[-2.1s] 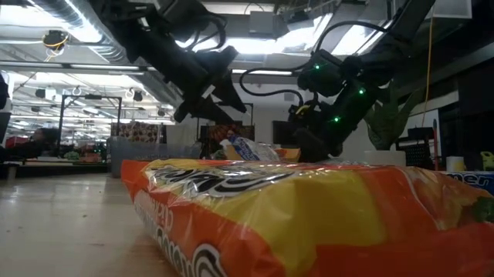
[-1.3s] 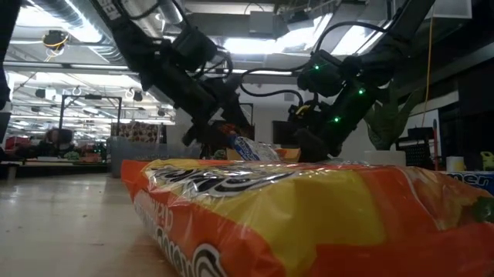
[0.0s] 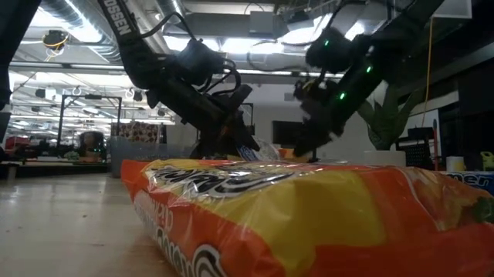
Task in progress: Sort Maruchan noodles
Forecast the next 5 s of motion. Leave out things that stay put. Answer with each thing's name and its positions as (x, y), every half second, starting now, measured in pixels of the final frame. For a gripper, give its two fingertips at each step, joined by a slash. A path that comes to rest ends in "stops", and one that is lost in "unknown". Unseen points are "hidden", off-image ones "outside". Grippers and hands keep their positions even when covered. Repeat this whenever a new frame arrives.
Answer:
blue ramen packet: (258, 153) (249, 120) (195, 107) (182, 123) (180, 131) (178, 134) (181, 145) (192, 149) (202, 144) stops
translucent gray plastic bin: (155, 159) (155, 159) (155, 159) (155, 159) (155, 159) (155, 159) (155, 159) (159, 159) (168, 159) stops
robot's left gripper: (254, 156)/(259, 150) (239, 108)/(243, 102) (189, 94)/(195, 91) (179, 112)/(186, 110) (174, 118)/(180, 116) (174, 117)/(179, 116) (179, 131)/(184, 130) (186, 140)/(191, 139) (201, 135)/(213, 132) (202, 118)/(217, 110) (199, 84)/(213, 73)
robot's right gripper: (293, 151)/(295, 151) (311, 110)/(313, 111) (311, 111)/(314, 112) (312, 112)/(314, 113) (312, 112)/(314, 113) (312, 112)/(315, 113) (313, 112)/(315, 113) (313, 113)/(315, 114) (312, 112)/(314, 114) (312, 112)/(314, 113) (327, 119)/(328, 120)

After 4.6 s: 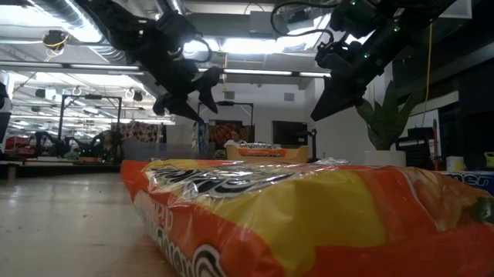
blue ramen packet: (333, 168) (333, 168) (333, 168) (333, 168) (331, 167) (329, 167) (321, 167) (315, 166) stops
robot's left gripper: (202, 119)/(217, 111) (204, 66)/(215, 51) (224, 17)/outside (226, 20)/outside (248, 119)/(262, 100) (261, 155)/(276, 135) (260, 156)/(276, 136) (264, 151)/(279, 128) (260, 153)/(274, 132) (260, 154)/(274, 132) (259, 176)/(275, 155)
robot's right gripper: (312, 112)/(314, 113) (341, 125)/(343, 125) (374, 146)/(385, 151) (351, 162)/(372, 176) (348, 160)/(359, 168) (351, 162)/(359, 169) (351, 163)/(351, 163) (326, 135)/(326, 135) (350, 154)/(351, 154) (361, 181)/(361, 181) (356, 186)/(356, 186)

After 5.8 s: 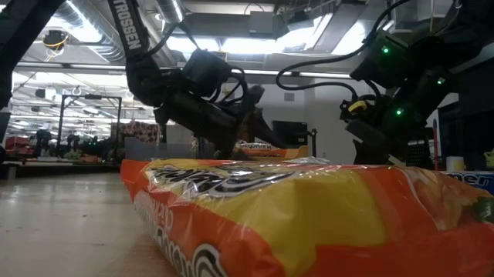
blue ramen packet: (200, 143) (200, 143) (200, 143) (200, 143) (200, 143) (200, 143) (200, 143) (197, 144) (179, 148) (171, 151) (171, 151)
blue ramen packet: (308, 165) (308, 165) (307, 165) (306, 164) (304, 152) (288, 132) (226, 105) (179, 100) (159, 108) (153, 86) (130, 100)
robot's left gripper: (264, 186)/(279, 165) (257, 186)/(277, 170) (279, 179)/(298, 158) (285, 177)/(298, 162) (292, 151)/(296, 146) (271, 119)/(271, 119) (214, 91)/(214, 90) (173, 87)/(173, 87) (153, 95)/(153, 95) (148, 73)/(148, 73) (124, 85)/(124, 85)
robot's right gripper: (351, 185)/(351, 185) (347, 183)/(347, 183) (342, 181)/(342, 181) (338, 185)/(338, 185) (335, 144)/(335, 144) (336, 117)/(336, 117) (338, 119)/(338, 119) (338, 122)/(338, 122) (341, 126)/(341, 126) (343, 127)/(343, 127) (344, 129)/(344, 129)

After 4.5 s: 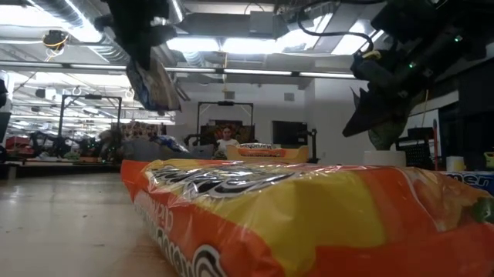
blue ramen packet: (171, 151) (171, 151) (171, 151) (171, 151) (172, 152) (197, 145) stops
blue ramen packet: (153, 85) (128, 102) (153, 109) (139, 102) (134, 119) (178, 114) (177, 116) (177, 118) (183, 122) (184, 125) (181, 132)
robot's left gripper: (147, 71)/(147, 71) (125, 87)/(125, 87) (143, 99)/(143, 99) (139, 89)/(139, 89) (132, 108)/(132, 108) (175, 101)/(175, 101) (176, 101)/(176, 101) (180, 102)/(180, 102) (183, 106)/(183, 106) (182, 109)/(182, 109) (187, 109)/(183, 112)

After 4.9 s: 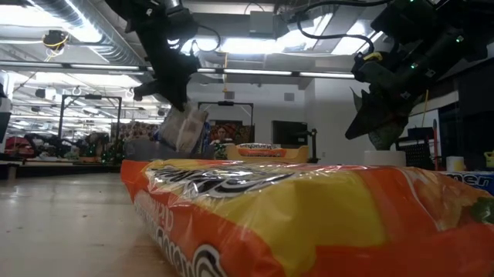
blue ramen packet: (184, 129) (168, 147) (168, 147) (168, 147) (168, 147) (168, 146) (168, 144) (171, 134) (187, 127) (188, 134) (179, 136)
robot's left gripper: (186, 108)/(183, 110) (174, 105)/(170, 108) (163, 73)/(164, 73) (160, 99)/(164, 99) (158, 125)/(165, 123) (161, 136)/(168, 131) (158, 136)/(158, 136) (166, 117)/(166, 117) (184, 112)/(184, 112) (188, 116)/(188, 116) (173, 126)/(172, 127)
robot's right gripper: (346, 131)/(346, 131) (346, 131)/(346, 131) (276, 81)/(276, 81) (228, 91)/(235, 93) (231, 92)/(238, 97) (230, 86)/(238, 91) (240, 96)/(248, 98) (240, 95)/(248, 98) (246, 101)/(254, 103) (246, 100)/(253, 103) (242, 97)/(248, 101)

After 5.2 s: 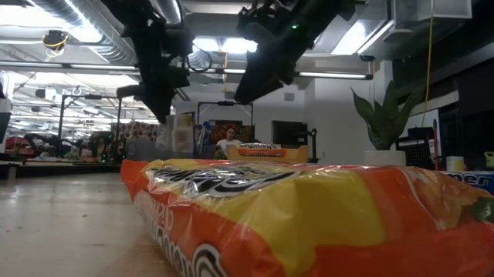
blue ramen packet: (201, 144) (198, 144) (196, 144) (192, 144) (188, 144) (183, 145) stops
blue ramen packet: (175, 136) (169, 140) (163, 143) (159, 145) (158, 145) (156, 145) (161, 152) stops
robot's left gripper: (168, 123)/(165, 123) (136, 124)/(134, 124) (164, 104)/(164, 104) (149, 133)/(149, 133) (140, 141)/(140, 141) (161, 112)/(161, 112) (151, 148)/(151, 148) (181, 125)/(181, 125) (166, 135)/(166, 135) (161, 149)/(161, 149) (160, 124)/(160, 124)
robot's right gripper: (235, 93)/(243, 97) (212, 99)/(222, 102) (212, 101)/(222, 104) (213, 101)/(222, 104) (213, 102)/(222, 104) (215, 103)/(224, 105) (217, 106)/(226, 108) stops

